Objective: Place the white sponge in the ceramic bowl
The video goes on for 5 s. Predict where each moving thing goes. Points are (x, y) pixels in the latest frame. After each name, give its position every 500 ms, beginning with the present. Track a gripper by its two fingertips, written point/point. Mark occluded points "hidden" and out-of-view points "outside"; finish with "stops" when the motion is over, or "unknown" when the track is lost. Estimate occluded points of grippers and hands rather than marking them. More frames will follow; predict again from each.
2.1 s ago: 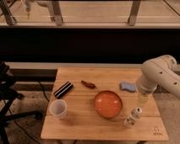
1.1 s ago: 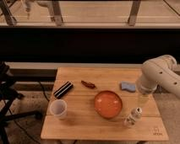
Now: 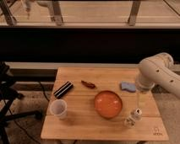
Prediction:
robot's right gripper: (139, 104)/(134, 79) (138, 103)/(133, 78) (137, 102)/(132, 78) (136, 100)/(131, 76) (135, 98)/(131, 75) (136, 96)/(131, 73) (136, 94)/(131, 72) (136, 93)/(131, 71) (136, 92)/(130, 71) (135, 92)/(130, 71) (135, 92)/(129, 72)

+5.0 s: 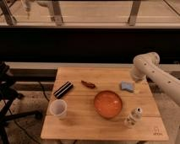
robot's right gripper: (135, 92)/(129, 72) (134, 92)/(128, 73) (132, 92)/(127, 73) (132, 93)/(126, 75) (132, 94)/(127, 76) (133, 94)/(127, 77) (133, 95)/(128, 78) (133, 96)/(128, 79) (133, 96)/(128, 80) (134, 97)/(128, 81) (133, 96)/(129, 83)

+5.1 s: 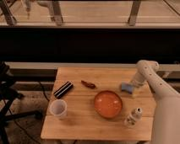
light blue sponge: (129, 88) (128, 88) (127, 87) (125, 87) (123, 87) (122, 87) (121, 88) (119, 88) (118, 89) (117, 89) (114, 90)
robot's right gripper: (133, 95)/(129, 84) (132, 91)/(131, 88) (131, 87)/(131, 86) (130, 87)/(129, 86) (129, 87)/(128, 86) (127, 87)/(126, 86) (125, 88)/(124, 87) (126, 89)/(125, 88) (124, 89)/(123, 88) (122, 90)/(122, 89) (117, 91)/(117, 90)

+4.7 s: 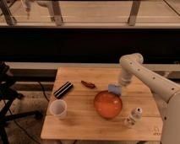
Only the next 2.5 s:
light blue sponge: (116, 90) (112, 91) (110, 93) (109, 94) (109, 95) (109, 96)
robot's right gripper: (121, 90)/(120, 89) (117, 91)/(116, 90) (115, 93)/(115, 92) (114, 94)/(114, 93) (114, 96)/(113, 93) (115, 99)/(111, 92)

